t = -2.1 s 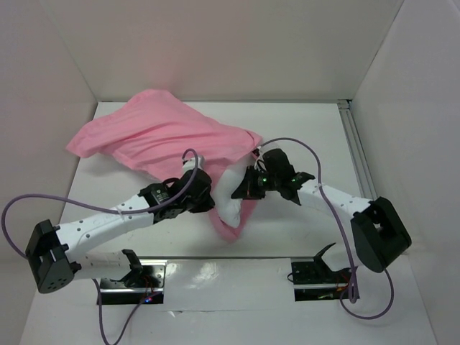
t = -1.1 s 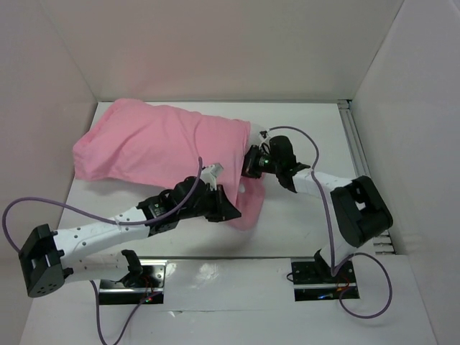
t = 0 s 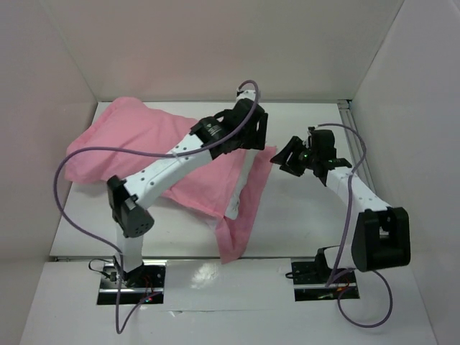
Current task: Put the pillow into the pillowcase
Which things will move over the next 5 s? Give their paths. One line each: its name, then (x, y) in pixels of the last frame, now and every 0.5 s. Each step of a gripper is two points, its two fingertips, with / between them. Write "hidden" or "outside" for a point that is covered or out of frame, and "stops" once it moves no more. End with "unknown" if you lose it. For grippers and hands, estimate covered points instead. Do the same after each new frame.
pink pillowcase: (170, 165) (170, 165) (172, 163) (180, 148) (169, 161) (166, 161) (165, 160) (160, 155) (174, 153) (176, 155) (170, 153)
white pillow: (168, 158) (169, 158) (170, 156) (180, 145) (168, 157) (165, 156) (165, 154) (160, 149) (165, 142) stops
robot's left gripper: (239, 137)/(261, 140) (232, 130)/(248, 131) (250, 131)/(250, 131) (269, 122)/(269, 122) (248, 126)/(263, 128) (246, 146)/(268, 154) (236, 166)/(251, 178) (228, 166)/(228, 166) (223, 135)/(223, 135) (221, 138)/(221, 138) (220, 134)/(220, 134)
robot's right gripper: (271, 160)/(280, 167) (255, 158)/(264, 166) (244, 159)/(244, 159) (242, 133)/(242, 133) (244, 146)/(249, 151) (291, 154)/(307, 168) (291, 177)/(308, 191) (293, 180)/(310, 195) (281, 172)/(297, 180) (222, 169)/(234, 171) (208, 168)/(226, 174)

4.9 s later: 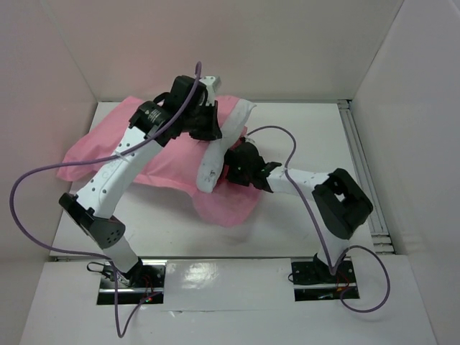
pink pillowcase: (174, 154) (173, 153) (184, 154) (198, 149) (197, 146) (195, 149) (195, 149) (195, 148) (196, 148) (198, 150) (201, 152)
white pillow: (166, 142) (170, 143) (180, 146) (192, 139) (192, 135) (190, 139) (189, 139) (190, 139) (191, 140) (193, 143) (195, 144)
robot's left gripper: (222, 135)/(222, 135) (208, 130)/(208, 130) (207, 144)/(207, 144) (211, 145)/(211, 145) (217, 154)/(217, 154) (223, 161)/(223, 161) (226, 162)/(226, 162) (222, 159)/(222, 159) (224, 158)/(235, 161) (251, 135)/(272, 145) (260, 151)/(260, 151)
robot's right gripper: (212, 174)/(231, 179) (222, 165)/(222, 165) (241, 160)/(241, 160) (264, 176)/(264, 176) (273, 189)/(273, 189) (268, 174)/(283, 179) (248, 181)/(267, 182) (273, 167)/(273, 167) (273, 149)/(273, 149) (272, 152)/(272, 152) (283, 158)/(283, 158)

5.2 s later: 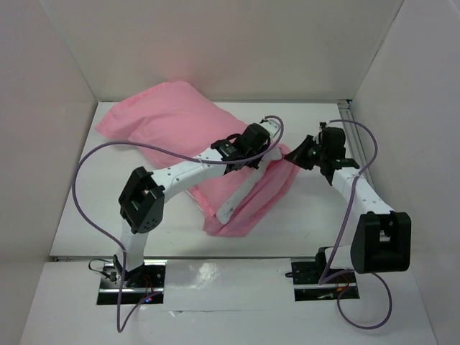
pink pillowcase: (202, 152) (204, 151) (212, 151) (213, 156) stops
robot's left gripper: (254, 158)/(254, 158) (254, 164)/(254, 164) (260, 162)/(260, 162) (260, 168)/(260, 168) stops
robot's right gripper: (287, 156)/(287, 156) (284, 140)/(284, 140) (284, 139)/(284, 139) (282, 157)/(284, 158) (278, 150)/(291, 155) (271, 165)/(279, 167) (275, 166)/(275, 166) (258, 151)/(258, 151) (255, 161)/(276, 164) (257, 162)/(272, 164) (265, 166)/(283, 169)

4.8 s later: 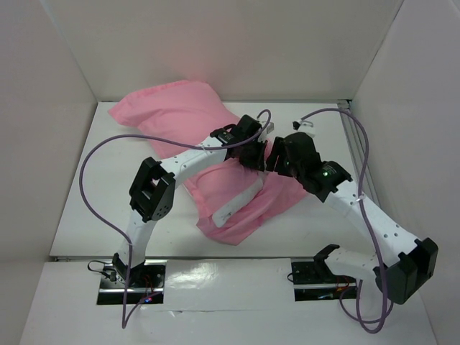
pink pillowcase: (212, 158) (212, 158) (212, 158) (211, 158) (211, 158) (212, 155) (213, 152) (212, 150) (209, 147) (205, 145) (203, 142)
white pillow: (202, 149) (202, 149) (202, 149) (201, 148) (202, 148) (203, 146) (204, 143) (204, 142) (202, 140) (200, 138) (199, 136)
robot's left gripper: (262, 169)/(262, 169) (262, 169)/(262, 169) (261, 168)/(261, 168) (261, 168)/(261, 168) (241, 142)/(259, 145) (206, 177)/(228, 187) (223, 185)/(244, 197) (238, 187)/(245, 191) (241, 175)/(241, 175) (243, 171)/(243, 171) (244, 170)/(244, 170)
robot's right gripper: (267, 160)/(284, 164) (269, 174)/(276, 174) (268, 168)/(268, 168) (262, 166)/(262, 166) (266, 171)/(266, 171) (271, 157)/(271, 157) (273, 154)/(273, 154) (276, 152)/(276, 152) (276, 150)/(286, 153) (265, 162)/(274, 166) (270, 168)/(273, 169)

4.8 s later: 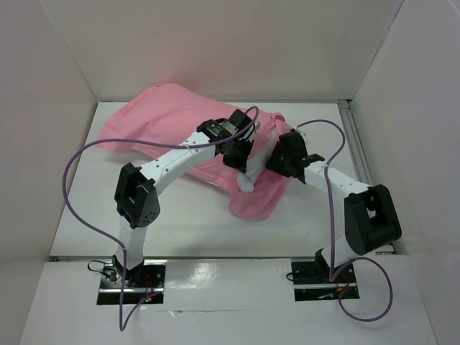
pink pillowcase: (203, 143) (203, 141) (207, 137) (212, 128) (212, 130) (212, 132) (212, 134) (213, 138) (215, 142) (218, 146) (220, 147)
robot's left gripper: (244, 171)/(244, 171) (246, 163)/(246, 163) (247, 161)/(247, 161) (252, 162)/(252, 162) (241, 154)/(251, 151) (246, 159)/(261, 159) (252, 170)/(256, 171) (244, 151)/(244, 151) (264, 173)/(264, 173) (254, 157)/(271, 159) (122, 166)/(137, 148)
robot's right gripper: (267, 165)/(276, 169) (270, 166)/(270, 166) (256, 163)/(256, 163) (252, 160)/(252, 160) (269, 158)/(269, 158) (272, 159)/(273, 159) (279, 159)/(279, 159) (279, 163)/(279, 163) (270, 137)/(270, 137) (288, 133)/(312, 141) (294, 168)/(319, 175)

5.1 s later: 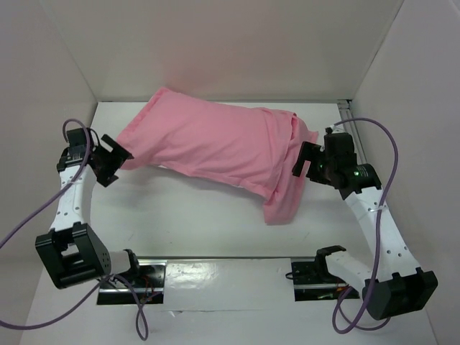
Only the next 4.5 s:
pink pillowcase: (221, 147) (221, 147) (221, 147) (221, 145) (230, 141) (258, 149) (256, 150) (250, 148) (242, 149) (218, 162)
robot's left gripper: (118, 176)/(133, 157) (121, 173)/(133, 155) (126, 151)/(126, 151) (119, 139)/(119, 139) (98, 113)/(98, 113) (45, 70)/(45, 70) (141, 119)/(155, 105) (156, 143)/(164, 137) (145, 130)/(145, 130) (106, 112)/(106, 112)
robot's right gripper: (293, 170)/(318, 177) (290, 181)/(315, 188) (264, 206)/(289, 207) (271, 206)/(279, 207) (300, 150)/(300, 150) (362, 119)/(362, 119) (337, 126)/(337, 126) (331, 127)/(331, 127) stops

